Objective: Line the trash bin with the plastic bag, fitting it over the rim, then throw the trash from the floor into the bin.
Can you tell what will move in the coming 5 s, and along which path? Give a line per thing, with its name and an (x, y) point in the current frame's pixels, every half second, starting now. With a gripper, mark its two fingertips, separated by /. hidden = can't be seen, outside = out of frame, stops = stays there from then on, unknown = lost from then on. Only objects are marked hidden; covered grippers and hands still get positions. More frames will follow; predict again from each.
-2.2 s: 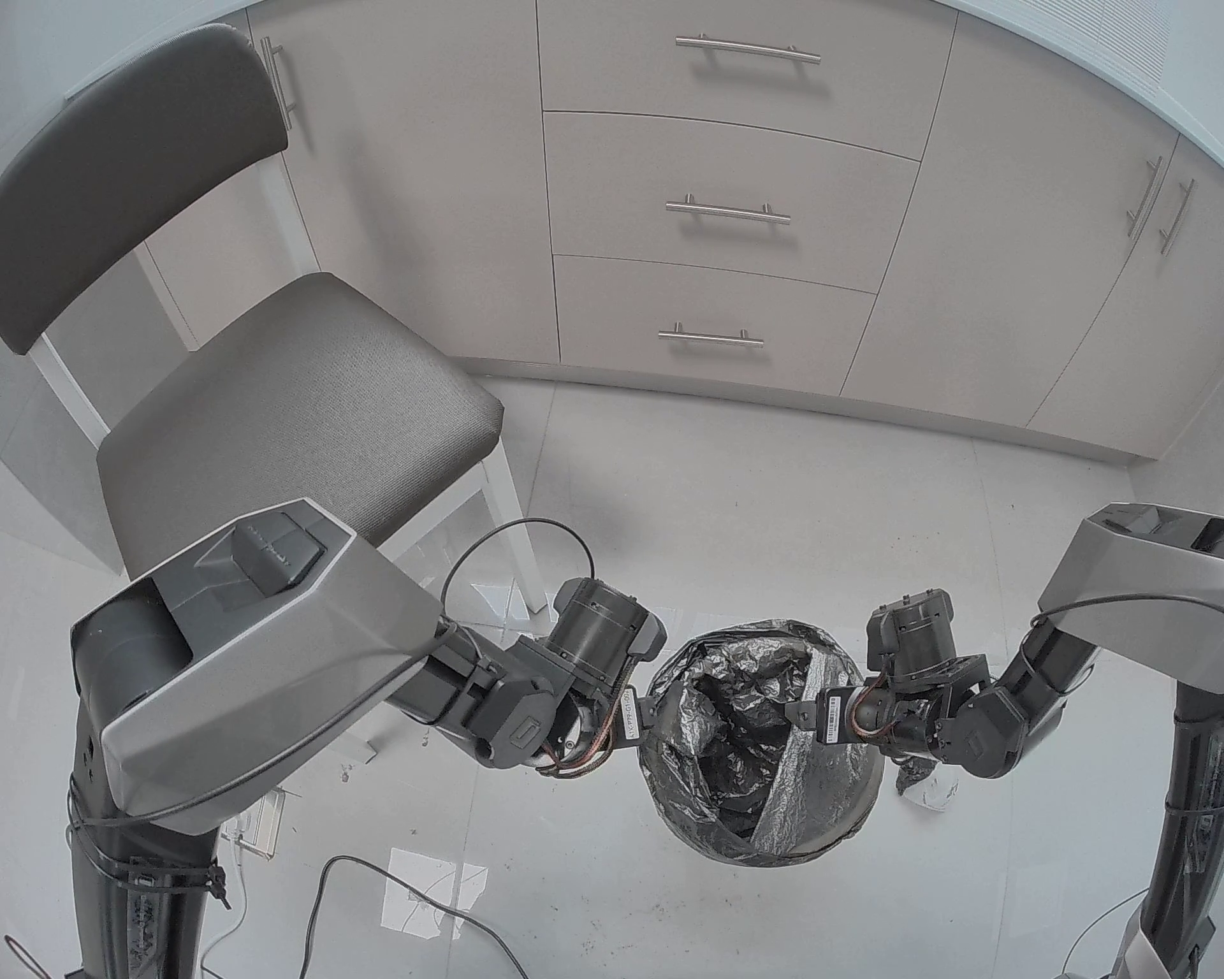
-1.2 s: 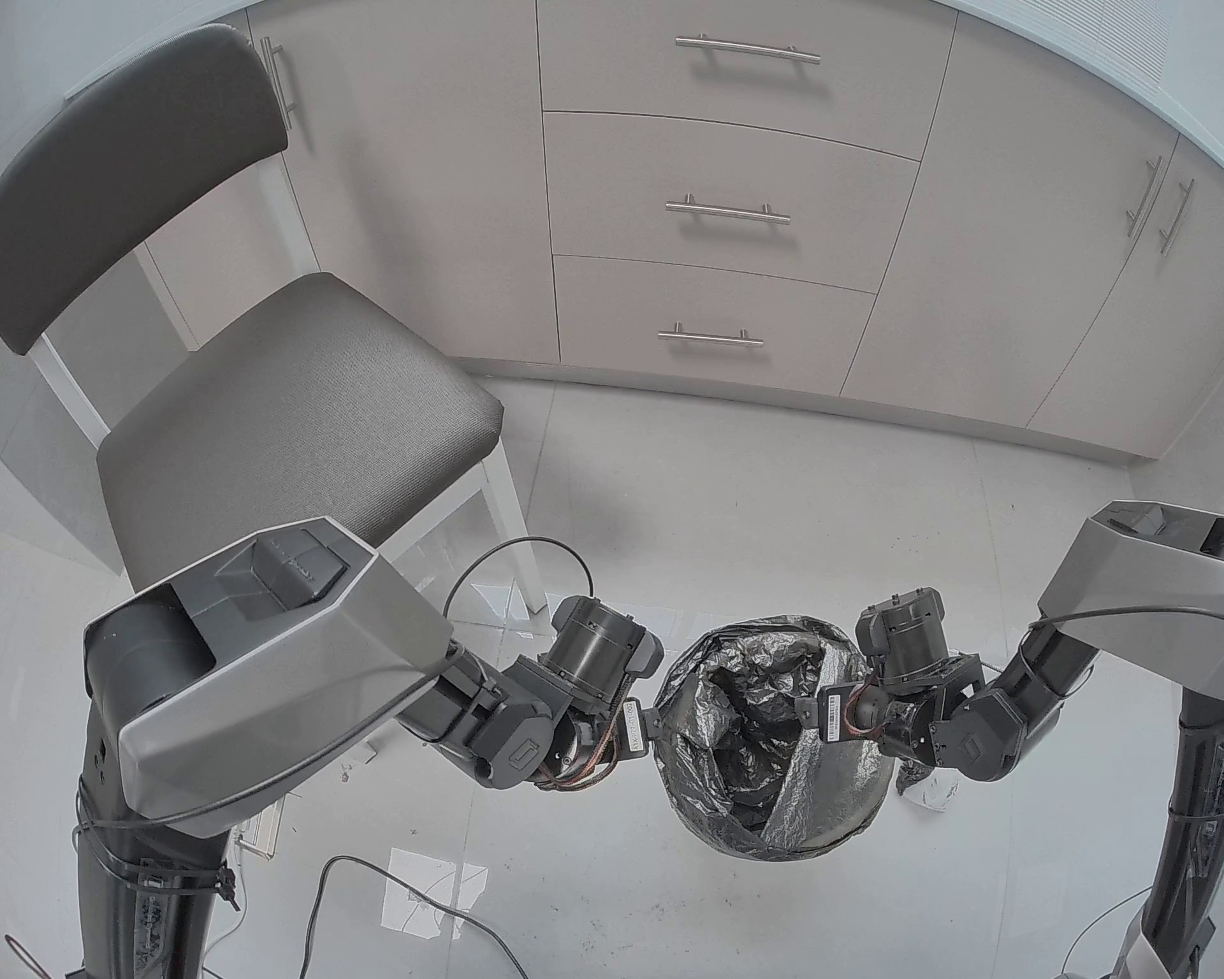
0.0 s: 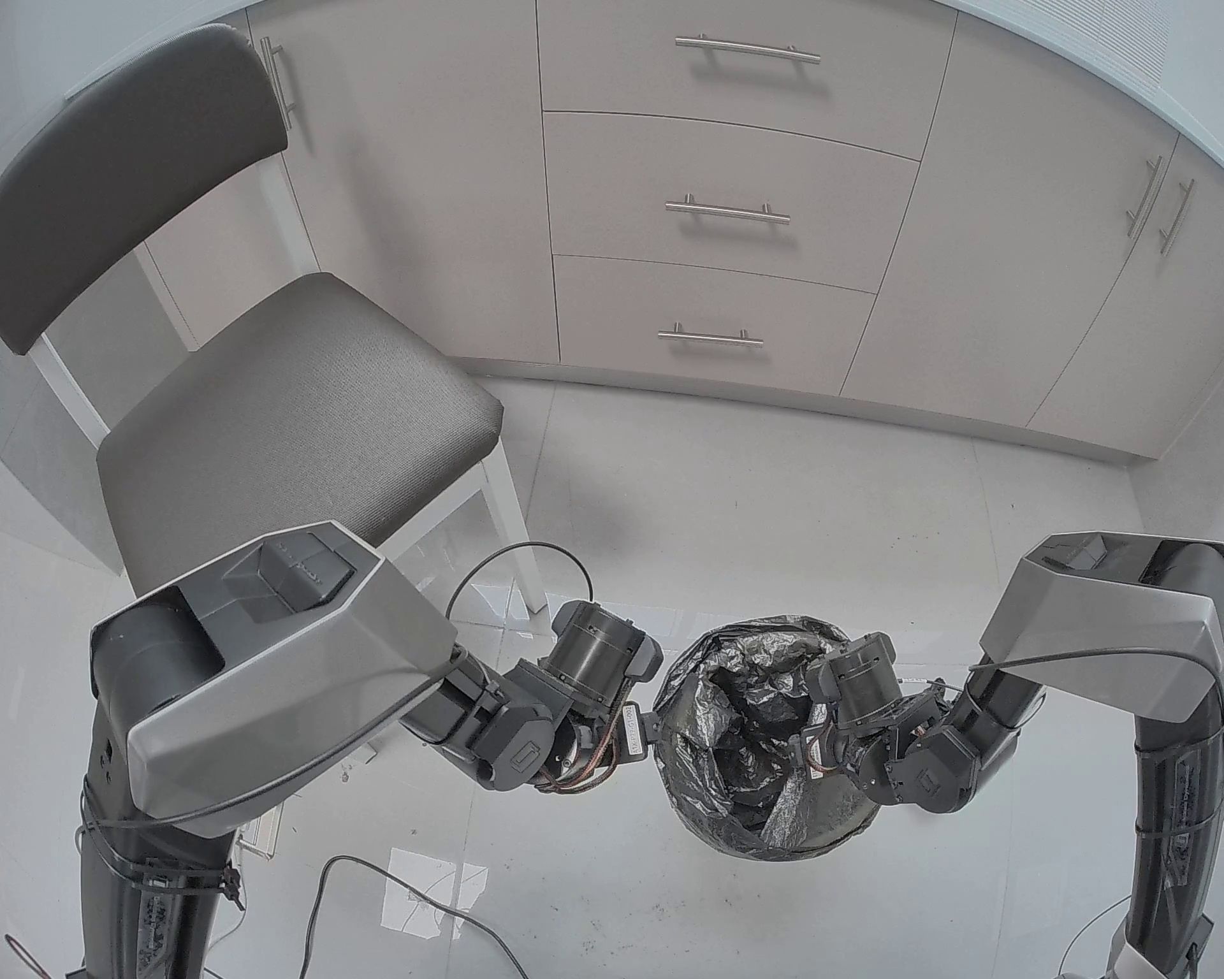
robot's left gripper: (551, 749)/(648, 735) (553, 749)/(649, 733) (553, 751)/(649, 736) (553, 753)/(649, 738) (553, 754)/(649, 739) (556, 748)/(652, 729) (596, 752)/(700, 736) (640, 764)/(741, 762) (627, 763)/(724, 766) (620, 760)/(714, 761) (606, 756)/(701, 754)
robot's right gripper: (801, 736)/(887, 713) (827, 751)/(913, 726) (865, 764)/(950, 742) (883, 763)/(966, 745) (883, 757)/(963, 744) (867, 734)/(947, 726) (839, 702)/(922, 702) (845, 694)/(927, 698) (846, 686)/(928, 692) (851, 687)/(932, 694) (861, 690)/(942, 697)

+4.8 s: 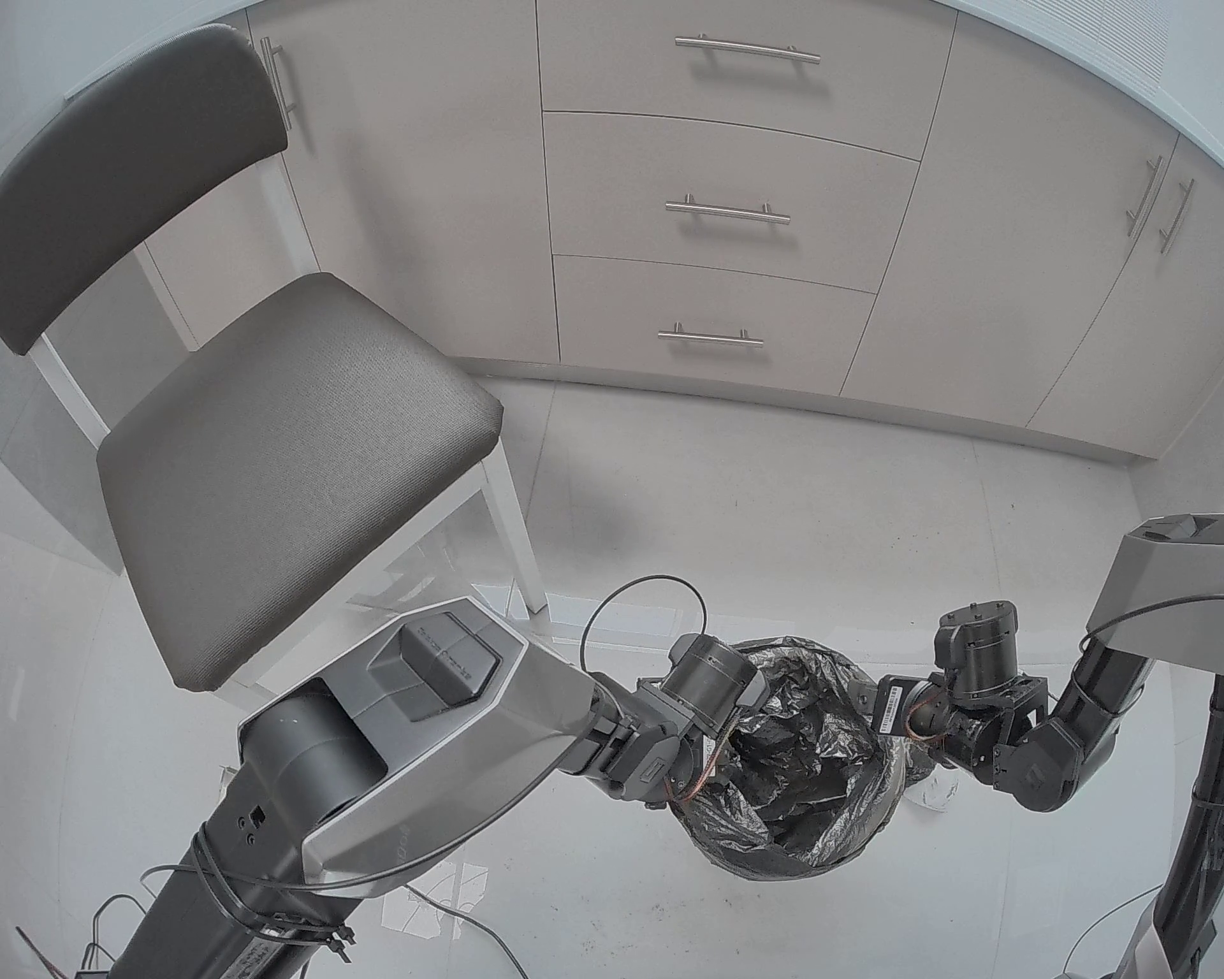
robot's left gripper: (610, 757)/(704, 755) (620, 752)/(722, 747) (646, 697)/(777, 686) (404, 544)/(567, 519) (6, 570)/(90, 546) outside/(16, 748) (1, 823)/(69, 819) (34, 820)/(112, 840) stops
robot's right gripper: (856, 683)/(937, 691) (866, 690)/(948, 696) (919, 628)/(1002, 641) (977, 523)/(1052, 553) (967, 511)/(1039, 538) (919, 572)/(987, 589) (913, 616)/(976, 625) (903, 641)/(965, 644) (904, 657)/(965, 651) (906, 720)/(966, 706) (906, 741)/(965, 725)

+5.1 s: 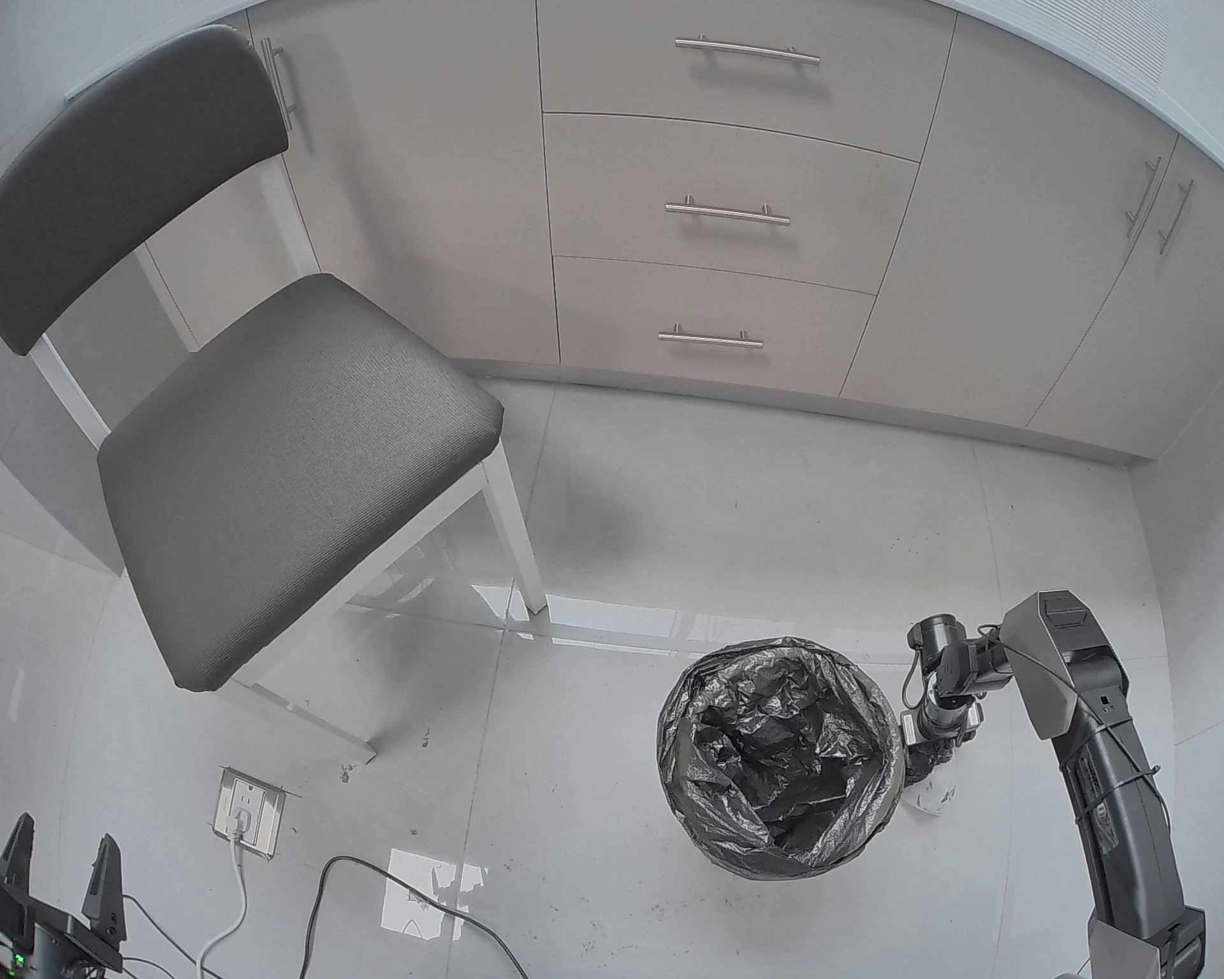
crumpled black and white trash: (933, 751) (941, 750) (949, 719) (971, 583) (951, 438) (877, 496) (804, 554) (748, 617) (762, 683) (775, 717) (778, 738)
robot's left gripper: (35, 821)/(113, 840) (35, 821)/(112, 839) (35, 821)/(112, 839) (35, 820)/(115, 841) (65, 825)/(149, 865) stops
robot's right gripper: (907, 746)/(967, 729) (936, 742)/(940, 741) (946, 705)/(950, 705) (967, 558)/(972, 558) (944, 402)/(951, 402) (929, 365)/(936, 367) (810, 461)/(819, 461) (730, 599)/(739, 598) (745, 664)/(753, 662) (760, 696)/(767, 695) (768, 709)/(776, 708)

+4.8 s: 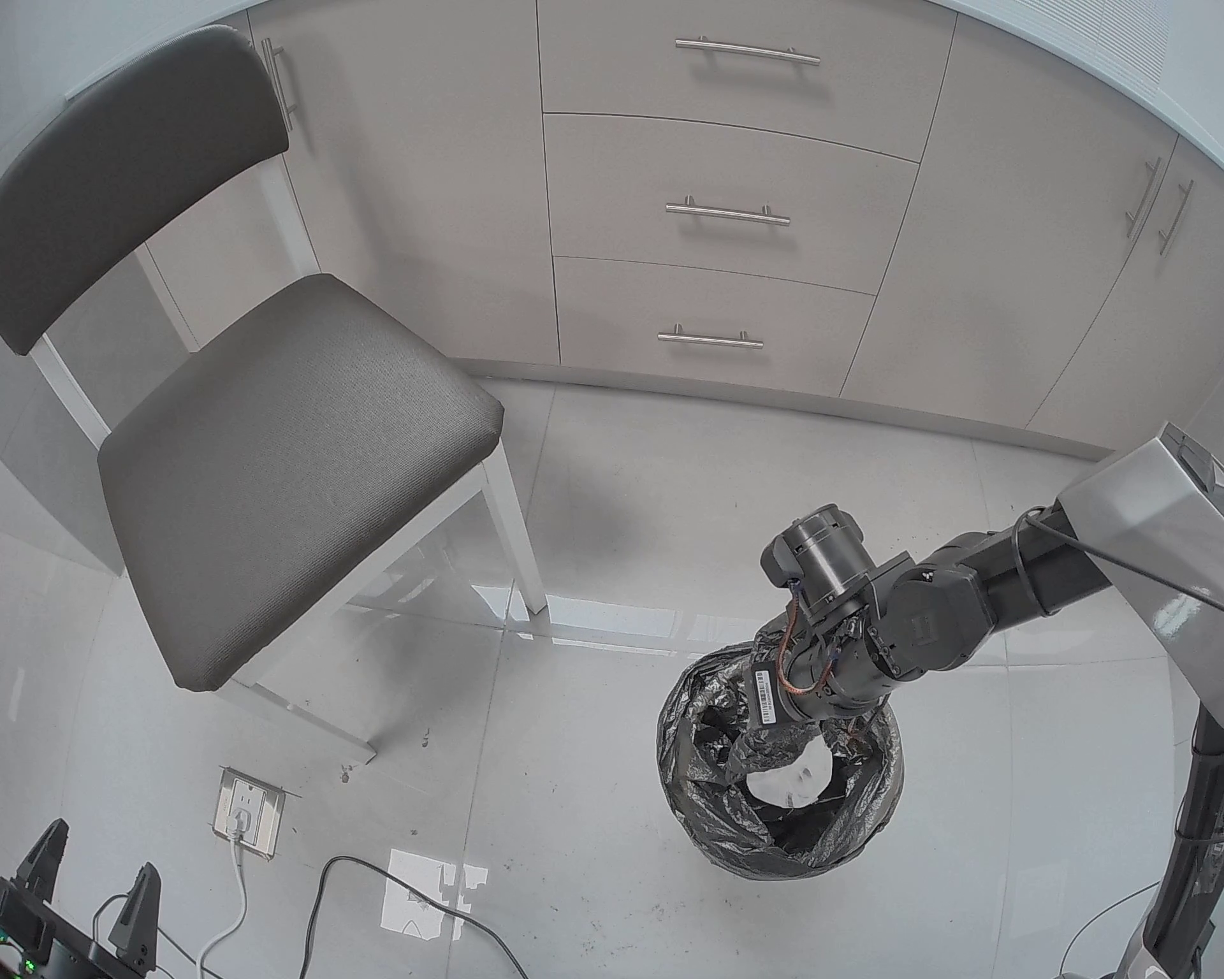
crumpled black and white trash: (780, 734) (773, 742) (771, 756) (771, 763) (771, 763) (771, 763) (771, 761) (770, 755) (769, 749) stops
robot's right gripper: (768, 709)/(776, 708) (767, 717)/(779, 715) (725, 721)/(819, 706) (726, 720)/(820, 705) (764, 717)/(769, 717) (758, 711)/(763, 711) (756, 691)/(759, 691) (747, 702)/(750, 702) (747, 719)/(751, 718) (740, 698)/(744, 698) (742, 722)/(746, 722)

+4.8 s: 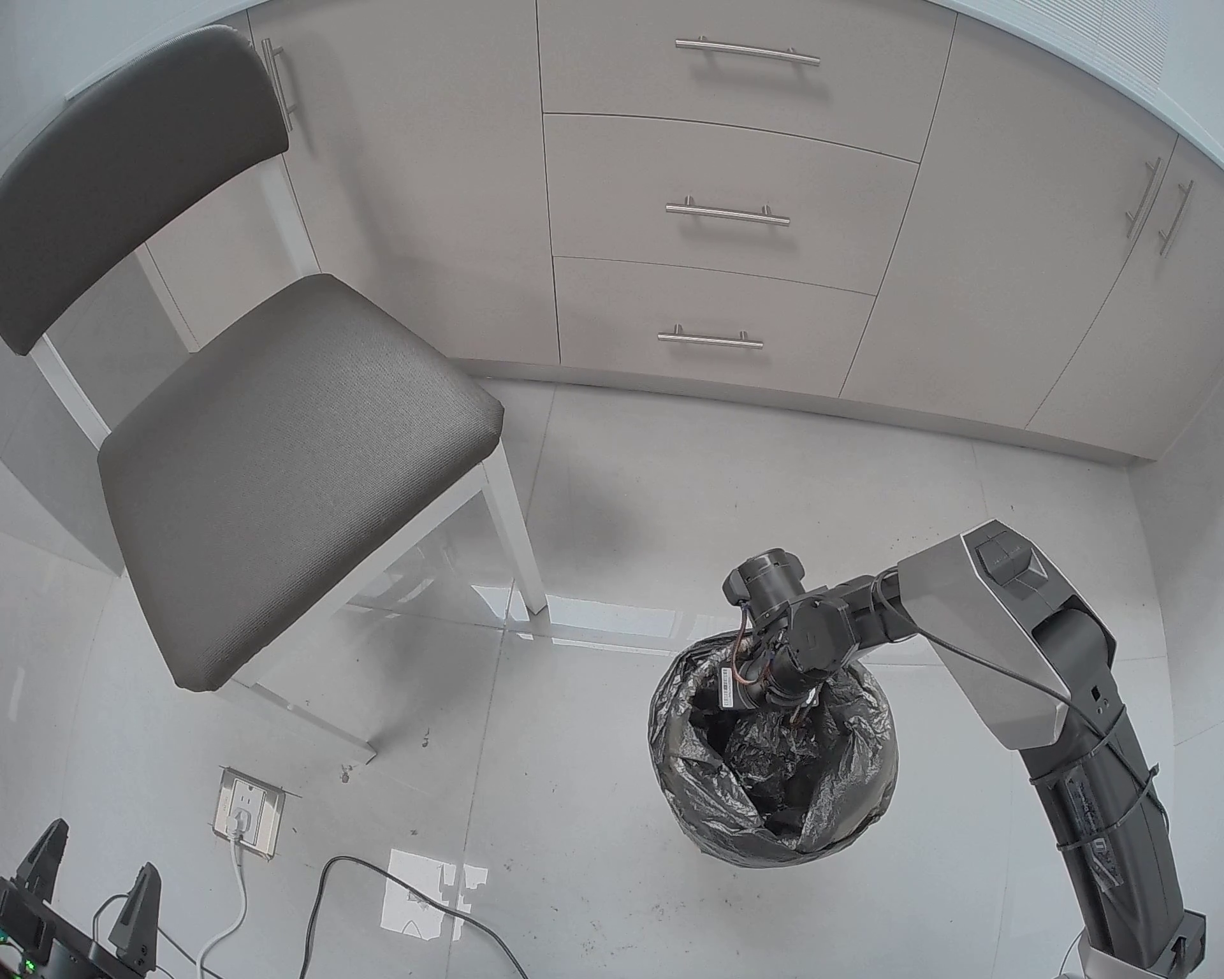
robot's right gripper: (740, 706)/(744, 706) (755, 746)/(759, 745) (759, 754)/(763, 754) (757, 753)/(761, 752) (788, 663)/(793, 663) (955, 481)/(959, 481) outside outside outside outside (1211, 775)/(1215, 773)

